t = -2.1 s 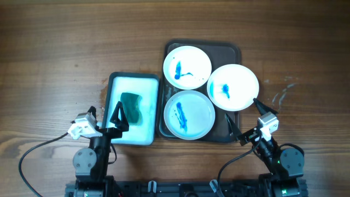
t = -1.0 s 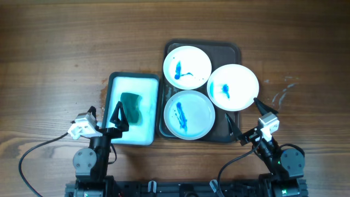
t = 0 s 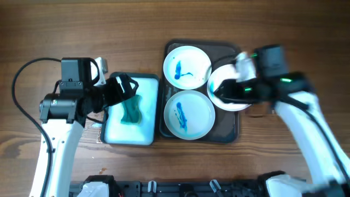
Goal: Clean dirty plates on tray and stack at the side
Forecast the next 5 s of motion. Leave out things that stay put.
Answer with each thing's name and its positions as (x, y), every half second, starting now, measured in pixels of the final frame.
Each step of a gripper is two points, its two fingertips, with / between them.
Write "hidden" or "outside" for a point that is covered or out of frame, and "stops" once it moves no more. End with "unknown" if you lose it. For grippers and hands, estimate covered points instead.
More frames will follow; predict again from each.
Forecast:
green sponge: (130, 108) (130, 109) (130, 112) (132, 109) (132, 111) (134, 114) (134, 112) (132, 109) (133, 102) (176, 104) (181, 105)
pale blue plate: (189, 115) (189, 113) (187, 107) (187, 105) (188, 105) (188, 105) (188, 105) (188, 105) (188, 105) (190, 105) (191, 104)
white plate: (233, 88) (234, 85) (234, 84) (234, 84) (234, 84) (234, 84) (234, 84) (234, 84) (234, 84) (236, 82) (237, 82)
white plate with blue streak: (187, 67) (187, 66) (188, 61) (189, 60) (189, 60) (189, 60) (189, 60) (189, 60) (189, 60) (191, 59) (190, 57)
robot's left gripper: (113, 96)/(136, 85) (111, 102)/(132, 92) (131, 110)/(133, 110) (124, 100)/(136, 97) (121, 107)/(137, 102) (130, 119)/(136, 118) (131, 108)/(131, 108) (119, 104)/(134, 100) (132, 97)/(132, 97) (185, 92)/(185, 92) (190, 92)/(190, 92)
robot's right gripper: (215, 95)/(226, 95) (209, 104)/(210, 104) (210, 105)/(210, 105) (211, 106)/(211, 106) (211, 107)/(211, 107) (211, 107)/(212, 107) (211, 107)/(212, 107) (211, 107)/(212, 107) (211, 107)/(211, 107) (214, 108)/(214, 108) (215, 106)/(215, 106)

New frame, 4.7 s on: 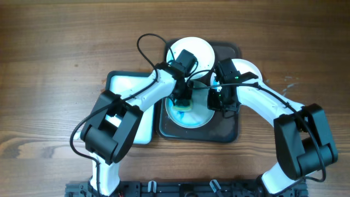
green sponge: (183, 103) (179, 106) (186, 104) (190, 100) (182, 102) (186, 108) (176, 113) (132, 118) (131, 117) stops
pale blue plate: (190, 105) (191, 103) (192, 100) (191, 99) (188, 102) (184, 111) (184, 110) (191, 105) (165, 95) (140, 86) (134, 83)
white plate: (237, 82) (238, 81) (240, 80) (242, 78) stops
white plate with blue streak: (191, 58) (190, 56) (190, 53) (189, 51) stops
robot's left gripper: (182, 94)/(182, 94) (201, 106)/(201, 106) (177, 93)/(177, 93) (203, 94)/(203, 94) (177, 94)/(178, 94) (186, 100)/(186, 100) (179, 106)/(179, 106) (120, 110)/(133, 106) (65, 99)/(88, 78) stops
robot's right gripper: (214, 107)/(214, 107) (215, 106)/(215, 106) (214, 105)/(214, 105) (216, 105)/(216, 105) (211, 109)/(211, 109) (208, 110)/(208, 110) (208, 111)/(208, 111) (215, 102)/(215, 102) (162, 71)/(162, 71) (149, 72)/(149, 72) (147, 71)/(147, 71)

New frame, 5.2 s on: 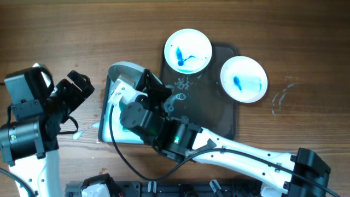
pale blue plate: (134, 82) (134, 81) (133, 79) (132, 78) (132, 77) (131, 77) (131, 76) (136, 72) (167, 70) (221, 78) (291, 94)
robot's right gripper: (147, 71)/(147, 71) (147, 69)/(147, 69) (147, 69)/(147, 69) (146, 68)/(146, 68) (147, 68)/(148, 68) (146, 68)/(147, 68) (146, 67)/(146, 67) (150, 62)/(151, 62) (168, 69)/(168, 69) (300, 78)/(300, 78) (310, 95)/(317, 103)

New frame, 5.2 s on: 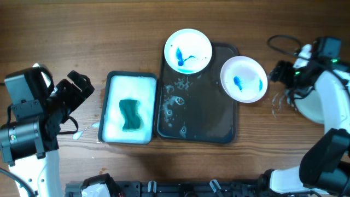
white plate: (244, 79) (244, 77) (238, 77) (213, 95) (198, 103) (196, 105) (196, 105) (199, 105) stops
robot's left gripper: (64, 101)/(87, 79) (64, 101)/(87, 79) (64, 101)/(87, 79) (64, 101)/(87, 79) (64, 101)/(87, 79) (63, 99)/(86, 77) (72, 104)/(94, 83) (126, 116)/(134, 112) (120, 115)/(131, 111) (124, 121)/(140, 114) (128, 126)/(141, 121)
robot's right gripper: (269, 76)/(287, 85) (246, 103)/(254, 111) (244, 90)/(251, 97) (241, 90)/(241, 90) (210, 78)/(230, 59) (214, 115)/(219, 118) (219, 100)/(219, 100) (223, 110)/(227, 110) (225, 108)/(231, 108) (222, 103)/(223, 103) (223, 103)/(223, 103)

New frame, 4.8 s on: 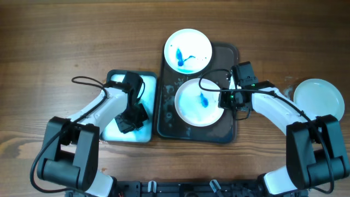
green sponge: (133, 119) (131, 120) (133, 100) (187, 96) (202, 109) (215, 109) (215, 110) (186, 102) (215, 108) (203, 103) (190, 98)
robot's left gripper: (139, 129)/(139, 129) (120, 123)/(138, 116) (130, 100)/(130, 100) (201, 100)/(201, 100) (189, 103)/(189, 103) (198, 106)/(198, 106) (218, 107)/(218, 107) (183, 99)/(183, 99) (216, 108)/(216, 108) (209, 98)/(209, 98) (186, 103)/(186, 103)

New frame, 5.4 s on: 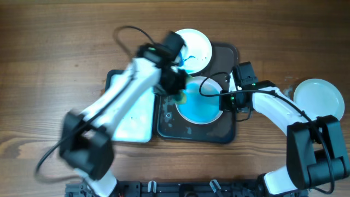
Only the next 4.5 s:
green sponge: (180, 94) (155, 104) (130, 114) stops
white plate: (200, 100) (167, 90) (135, 80) (134, 80) (133, 79) (133, 78) (142, 77) (156, 75) (225, 81) (317, 94)
robot's left gripper: (179, 92)/(179, 92) (117, 117)/(141, 106) (62, 99)/(83, 74) stops
robot's right gripper: (223, 105)/(223, 106) (221, 92)/(221, 92) (158, 64)/(158, 64) (150, 62)/(150, 62) (148, 61)/(148, 61) (146, 60)/(146, 60) (146, 60)/(146, 60) (145, 60)/(145, 60) (305, 69)/(305, 69) (340, 110)/(340, 111)

